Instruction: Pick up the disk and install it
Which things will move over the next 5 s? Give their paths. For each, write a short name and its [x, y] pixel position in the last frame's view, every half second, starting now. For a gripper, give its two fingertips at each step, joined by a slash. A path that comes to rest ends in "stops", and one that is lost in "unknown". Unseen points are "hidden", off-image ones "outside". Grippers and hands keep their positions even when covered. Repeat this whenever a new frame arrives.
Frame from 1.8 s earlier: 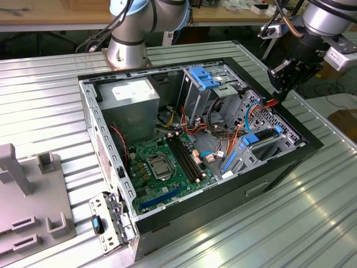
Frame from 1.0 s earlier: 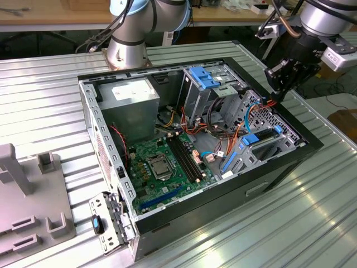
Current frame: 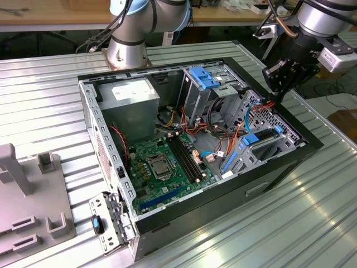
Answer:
black SATA power connector with coloured wires: [276, 102] [278, 104] [279, 105] [280, 106] [280, 107] [281, 108] stops
gripper: [274, 98]/[276, 97] [275, 99]/[277, 98] [276, 100]/[279, 100] [277, 101]/[280, 101] [278, 102]/[281, 102] [279, 103]/[282, 103] stops

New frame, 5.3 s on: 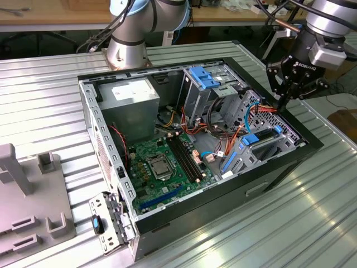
black SATA power connector with coloured wires: [279, 109] [278, 109] [278, 110] [277, 110] [276, 110] [276, 110] [275, 110] [273, 111] [271, 112] stops
gripper: [277, 105]/[280, 105] [277, 105]/[280, 106] [277, 105]/[280, 106] [277, 105]/[280, 106] [277, 106]/[279, 107] [276, 106]/[279, 107] [276, 106]/[278, 108] [275, 106]/[278, 108] [274, 108]/[276, 109] stops

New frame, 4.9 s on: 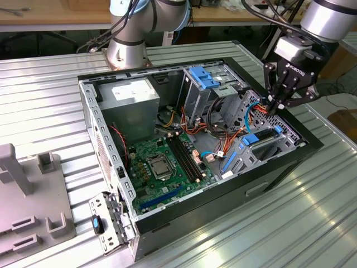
black SATA power connector with coloured wires: [269, 113] [268, 114] [267, 115] [267, 116] [267, 118] [268, 119] [268, 121] [268, 122] [270, 123] stops
gripper: [273, 109]/[275, 111] [272, 109]/[274, 111] [270, 111]/[272, 112] [271, 111]/[273, 113] [272, 113]/[274, 115] [272, 116]/[274, 118] [271, 118]/[273, 120] [271, 119]/[273, 121] [272, 118]/[274, 120] [274, 120]/[276, 122] [275, 121]/[277, 123]

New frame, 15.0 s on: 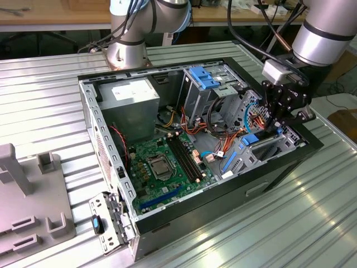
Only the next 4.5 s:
gripper: [271, 125]/[272, 127] [269, 127]/[271, 129] [268, 126]/[272, 129] [271, 122]/[275, 126] [274, 120]/[276, 123] [275, 121]/[275, 121] [275, 121]/[275, 121] [276, 120]/[276, 121] [276, 120]/[276, 120] [280, 114]/[280, 115]

